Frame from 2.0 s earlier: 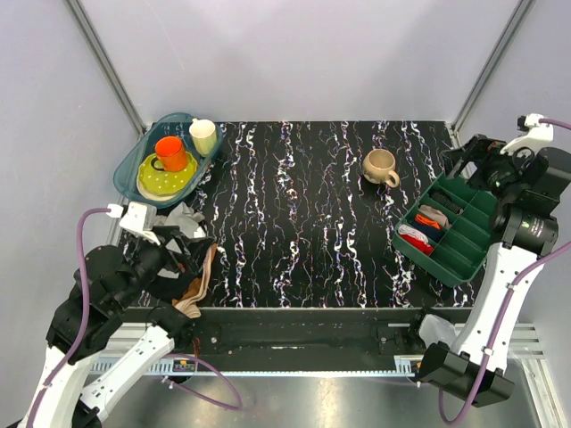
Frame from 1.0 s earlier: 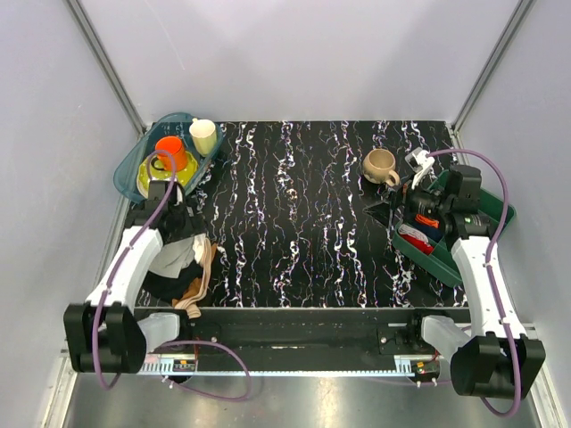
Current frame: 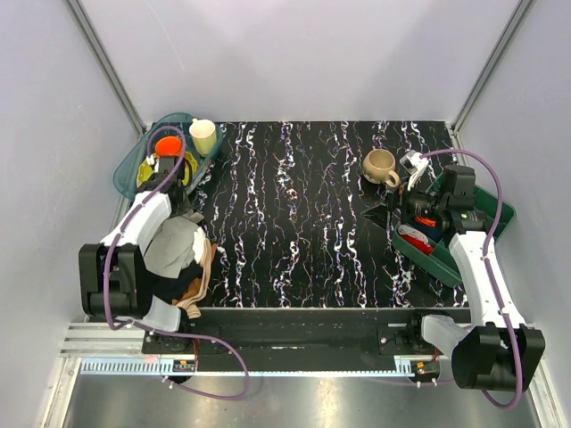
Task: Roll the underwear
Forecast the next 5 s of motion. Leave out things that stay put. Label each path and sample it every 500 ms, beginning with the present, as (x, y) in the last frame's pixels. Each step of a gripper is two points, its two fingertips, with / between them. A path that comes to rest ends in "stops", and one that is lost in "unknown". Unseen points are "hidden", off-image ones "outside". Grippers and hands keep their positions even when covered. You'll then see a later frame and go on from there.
grey underwear: (173, 243) (235, 230) (308, 217) (327, 220) (312, 232) (306, 232) (308, 221) (308, 218) (308, 218) (310, 226) (316, 240)
robot's left gripper: (177, 213)/(177, 213) (158, 170)/(158, 170) (280, 166)/(280, 166) (263, 239)/(270, 237) (240, 202)/(265, 210) (232, 221)/(257, 232) (231, 220)/(256, 231) (233, 223)/(257, 233) (223, 216)/(249, 227) (222, 216)/(249, 227) (226, 219)/(252, 230)
robot's right gripper: (362, 214)/(378, 200) (362, 215)/(377, 200) (362, 219)/(376, 202) (363, 223)/(377, 206) (348, 229)/(355, 211) (339, 234)/(344, 224) (331, 185)/(332, 183) (332, 215)/(335, 195) (328, 258)/(322, 243) (325, 261)/(324, 258) (332, 275)/(332, 275)

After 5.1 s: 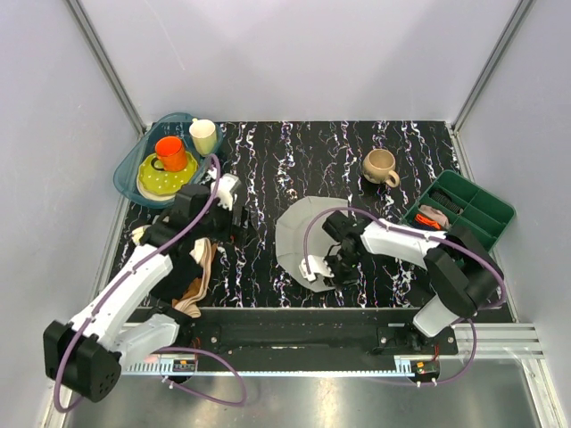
robot's left gripper: (232, 222)/(257, 233) (268, 209)/(287, 214) (286, 188)/(302, 191) (295, 190)/(308, 190) (306, 195)/(317, 198) (305, 196)/(318, 199) (303, 196)/(314, 201) (309, 198)/(318, 205) stops
robot's right gripper: (338, 289)/(335, 284) (345, 212)/(345, 201) (341, 204)/(344, 197) (342, 205)/(344, 201) (339, 205)/(340, 203) (338, 203)/(338, 203) stops

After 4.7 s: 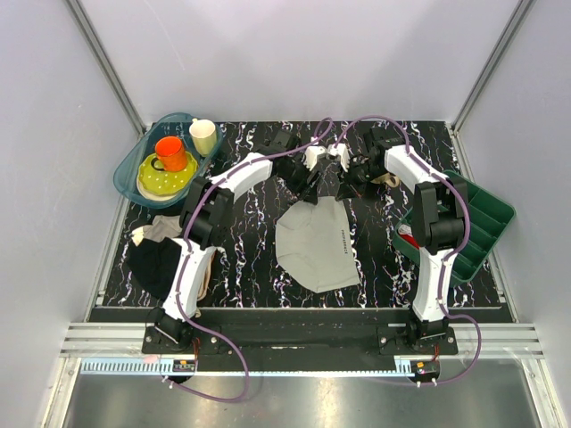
grey underwear: (317, 243) (317, 243) (317, 243) (316, 244) (316, 248) (318, 257) (319, 260) stops
robot's left gripper: (308, 193)/(317, 203) (311, 196)/(317, 204) (312, 203)/(314, 205) (312, 200)/(312, 200) (309, 205)/(309, 205) (312, 243)/(312, 243) (315, 253)/(315, 253) (313, 267)/(313, 267) (319, 262)/(319, 262) (320, 258)/(320, 258) (321, 257)/(321, 257)
robot's right gripper: (337, 199)/(337, 199) (337, 199)/(337, 199) (337, 199)/(337, 199) (337, 201)/(337, 200) (338, 205)/(338, 205) (347, 237)/(347, 237) (351, 256)/(351, 256) (353, 265)/(352, 259) (337, 273)/(336, 255) (334, 271)/(334, 254) (335, 266)/(337, 247)

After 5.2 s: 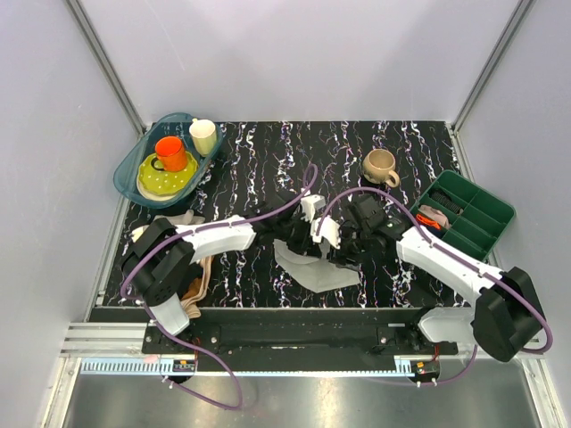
robot's left gripper: (321, 255)/(321, 255) (319, 252)/(319, 252) (316, 251)/(316, 251) (313, 252)/(313, 252) (314, 252)/(314, 252) (315, 254)/(315, 254) (311, 254)/(311, 254) (316, 255)/(316, 255) (323, 264)/(323, 264) (328, 276)/(328, 276) (319, 276)/(328, 282)
robot's right gripper: (338, 266)/(339, 248) (339, 271)/(339, 260) (332, 271)/(333, 263) (331, 266)/(332, 265) (332, 265)/(332, 265) (333, 267)/(335, 258) (331, 264)/(332, 260) (337, 261)/(337, 261) (348, 266)/(348, 266) (355, 280)/(355, 280) (359, 279)/(360, 267)

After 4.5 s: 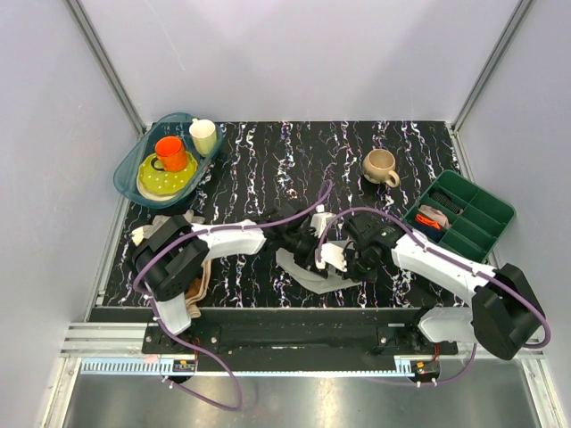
grey underwear: (320, 266) (321, 266) (322, 266) (321, 260) (320, 253) (321, 240) (321, 240) (321, 240) (320, 240) (321, 242) (325, 245)
robot's left gripper: (328, 276)/(328, 276) (317, 273)/(327, 280) (282, 244)/(297, 251) (270, 238)/(285, 244) (253, 227)/(272, 232) (274, 234)/(291, 247) (276, 243)/(293, 253) (288, 251)/(302, 270) (305, 264)/(314, 287) (310, 266)/(317, 290) (314, 268)/(321, 293)
robot's right gripper: (355, 280)/(355, 280) (359, 275)/(360, 262) (345, 253)/(352, 241) (345, 250)/(348, 242) (333, 219)/(333, 219) (359, 222)/(355, 202) (360, 246)/(349, 230) (354, 243)/(349, 236) (350, 238)/(350, 238) (353, 246)/(353, 246) (356, 247)/(354, 243)

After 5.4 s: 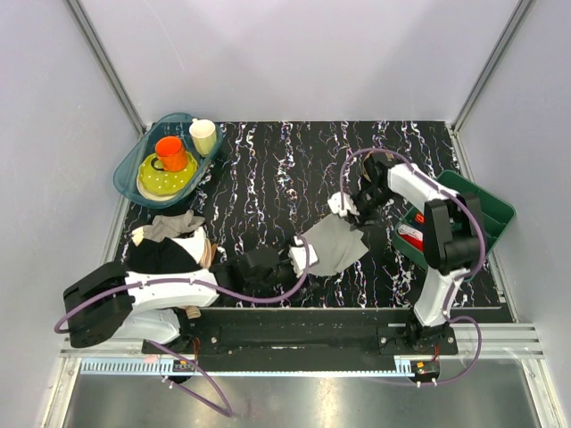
grey underwear: (327, 247) (326, 247) (325, 247) (325, 247) (326, 244) (324, 238) (314, 225) (310, 224) (310, 225) (310, 225) (310, 230)
robot's left gripper: (307, 259)/(318, 282) (286, 247)/(302, 263) (287, 256)/(302, 272) (287, 258)/(302, 274) (287, 258)/(302, 274) (282, 253)/(297, 268) (268, 247)/(287, 259) (256, 243)/(276, 250) (245, 234)/(270, 239) (245, 238)/(270, 241) (247, 240)/(270, 242)
robot's right gripper: (351, 229)/(347, 220) (360, 248)/(354, 237) (367, 260)/(360, 251) (362, 252)/(362, 252) (353, 225)/(353, 225) (328, 200)/(328, 200) (305, 174)/(305, 174) (294, 175)/(295, 165) (349, 251)/(342, 239) (340, 252)/(334, 245) (341, 259)/(337, 254)

